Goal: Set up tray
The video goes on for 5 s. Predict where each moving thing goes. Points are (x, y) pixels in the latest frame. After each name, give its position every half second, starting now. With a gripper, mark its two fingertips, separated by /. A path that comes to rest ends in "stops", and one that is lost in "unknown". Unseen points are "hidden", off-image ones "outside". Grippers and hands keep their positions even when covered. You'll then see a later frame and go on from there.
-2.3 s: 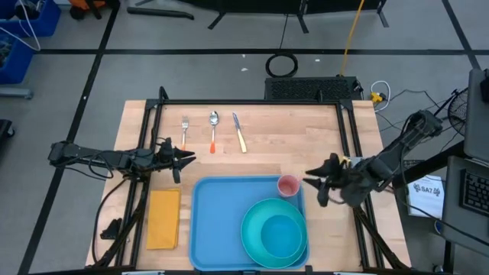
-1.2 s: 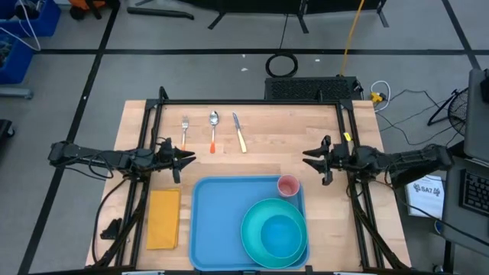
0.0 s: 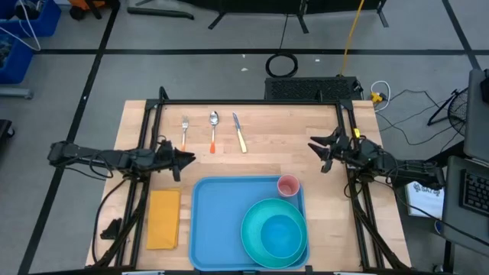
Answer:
yellow napkin: (164, 219) (164, 219) (164, 219) (165, 216) (169, 212) (181, 203) (183, 202) (182, 203) stops
robot's left gripper: (195, 155)/(196, 158) (187, 175)/(189, 178) (168, 211)/(169, 212) (157, 217)/(157, 218) (166, 209)/(166, 210) (185, 197)/(185, 197) (181, 199)/(181, 199) (173, 208)/(173, 208) (167, 193)/(168, 193) stops

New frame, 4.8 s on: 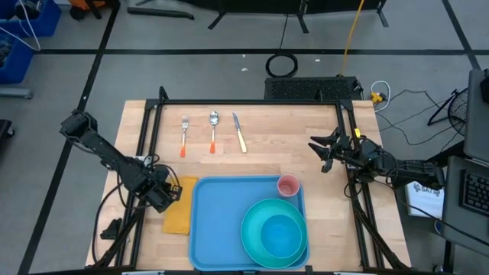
yellow napkin: (180, 205) (180, 205) (179, 206) (179, 207) (179, 207) (178, 205) (178, 203) (178, 198) (199, 190) (219, 204) (224, 219)
robot's left gripper: (168, 190)/(169, 190) (168, 191)/(174, 193) (167, 193)/(174, 195) (163, 196)/(170, 197) (168, 192)/(175, 194) (181, 192)/(187, 194) (177, 190)/(177, 190) (175, 184)/(175, 184) (198, 186)/(198, 186) (217, 206)/(217, 207) (226, 226)/(226, 227)

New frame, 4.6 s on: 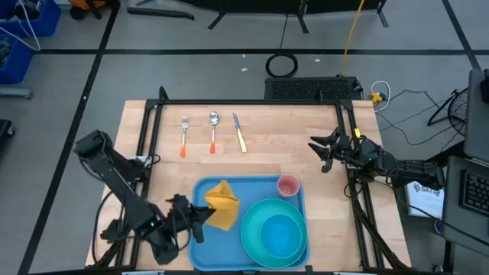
yellow napkin: (221, 205) (225, 222) (230, 238) (225, 237) (218, 230) stops
robot's left gripper: (216, 208)/(216, 208) (225, 230)/(225, 230) (223, 237)/(224, 237) (218, 232)/(218, 232) (206, 215)/(206, 215) (205, 216)/(207, 217) (203, 215)/(210, 219) (200, 209)/(211, 215) (177, 175)/(190, 180) (168, 138)/(181, 139) (174, 133)/(186, 133)

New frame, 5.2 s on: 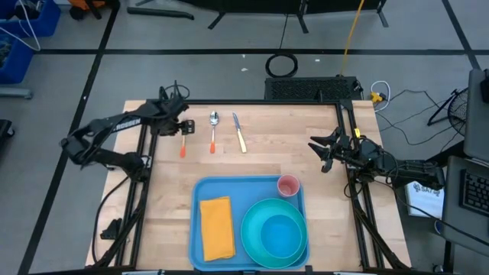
orange-handled fork: (184, 137) (184, 137) (184, 137) (189, 151) (204, 186) (213, 218) (213, 231) stops
robot's left gripper: (174, 133)/(185, 132) (178, 137)/(189, 137) (181, 137)/(185, 137) (182, 137)/(183, 137) (200, 170)/(200, 170) (218, 222)/(218, 222) (217, 231)/(217, 231) (212, 230)/(212, 229) (211, 230)/(211, 230) (209, 228)/(214, 228) (208, 201)/(213, 203)

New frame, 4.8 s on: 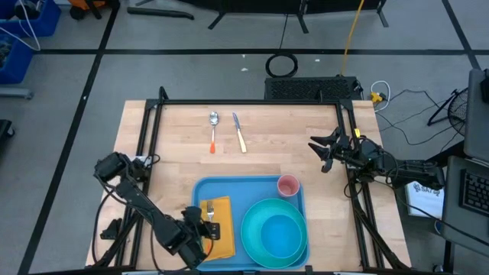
orange-handled spoon: (213, 132) (213, 132) (213, 132) (213, 132) (213, 132) (213, 132) (213, 132) (212, 143) (220, 191) (224, 219) (220, 227)
robot's left gripper: (209, 224)/(215, 224) (195, 162)/(202, 164) (200, 121)/(206, 122) (206, 127)/(211, 128) (213, 131)/(218, 132) (209, 130)/(214, 130) (209, 133)/(213, 134) (212, 140)/(213, 140) (223, 193)/(223, 193) (228, 222)/(228, 222) (219, 226)/(219, 226)

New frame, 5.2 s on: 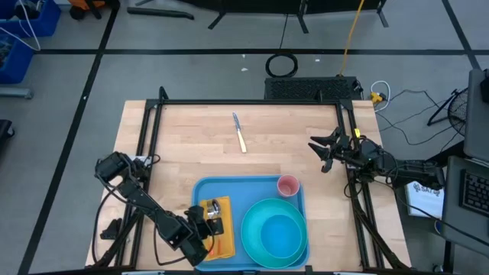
robot's left gripper: (220, 225)/(220, 225) (221, 228)/(222, 228) (219, 228)/(222, 228) (223, 220)/(228, 220) (225, 217)/(230, 218) (226, 225)/(226, 225) stops

